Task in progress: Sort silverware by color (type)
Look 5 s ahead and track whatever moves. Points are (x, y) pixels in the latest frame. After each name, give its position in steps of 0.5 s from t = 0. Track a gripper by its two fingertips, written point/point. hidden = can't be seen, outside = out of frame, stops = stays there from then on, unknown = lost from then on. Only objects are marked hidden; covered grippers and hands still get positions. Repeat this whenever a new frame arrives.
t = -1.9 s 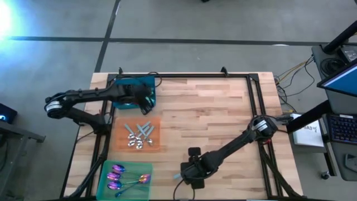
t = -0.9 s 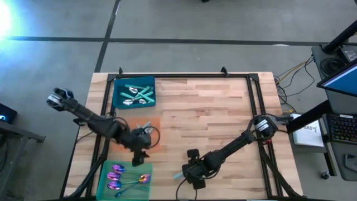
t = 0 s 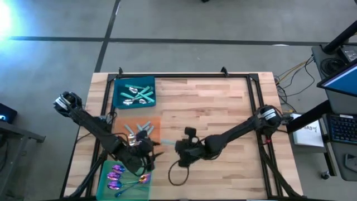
spoon with light blue handle: (173, 143) (162, 130) (157, 130) (153, 128) (150, 127) (142, 130) (137, 132) (136, 131) stops
robot's left gripper: (161, 146)/(163, 154) (152, 124)/(158, 129) (153, 123)/(159, 128) (157, 126)/(158, 127) (156, 122)/(157, 122) (145, 125)/(145, 126) (129, 130)/(129, 131) (135, 123)/(137, 129) (133, 110)/(138, 115) stops
robot's right gripper: (177, 145)/(177, 145) (165, 128)/(165, 128) (160, 131)/(160, 131) (158, 130)/(158, 130) (160, 131)/(161, 129) (177, 137)/(178, 132) (203, 135)/(204, 131) (213, 125)/(214, 121) (218, 120)/(219, 117) (219, 121)/(220, 119) (221, 118)/(222, 116)

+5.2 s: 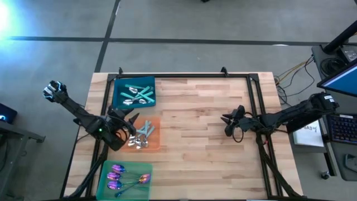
robot's left gripper: (134, 109)/(139, 113) (135, 111)/(139, 115) (137, 112)/(141, 116) (141, 115)/(145, 120) (143, 113)/(148, 118) (147, 95)/(152, 99) (138, 91)/(141, 95) (132, 89)/(136, 93) (131, 89)/(134, 93) (127, 86)/(131, 89) (128, 87)/(132, 89)
robot's right gripper: (221, 118)/(222, 116) (221, 110)/(223, 108) (234, 89)/(235, 88) (250, 78)/(252, 78) stops

